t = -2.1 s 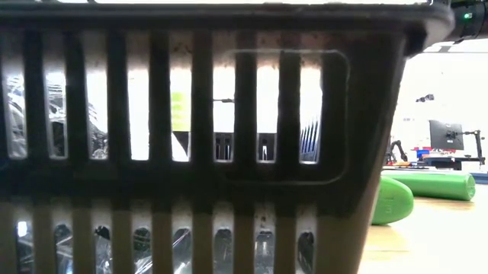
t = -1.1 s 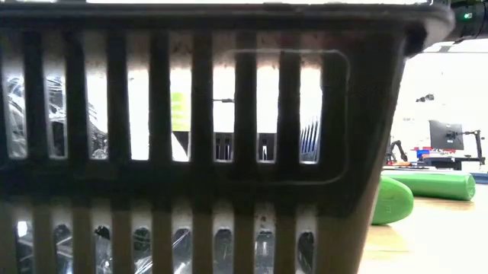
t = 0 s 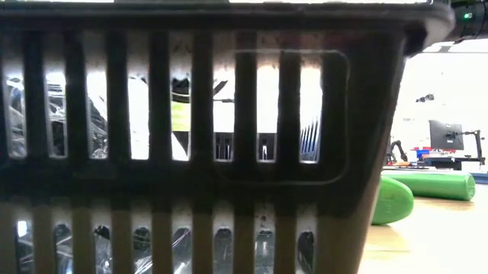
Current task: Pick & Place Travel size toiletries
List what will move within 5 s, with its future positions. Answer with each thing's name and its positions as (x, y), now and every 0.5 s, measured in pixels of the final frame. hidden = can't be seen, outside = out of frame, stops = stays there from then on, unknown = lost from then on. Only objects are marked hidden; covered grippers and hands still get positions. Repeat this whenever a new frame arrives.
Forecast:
black hairbrush: hidden hidden (252, 141) (215, 172) stops

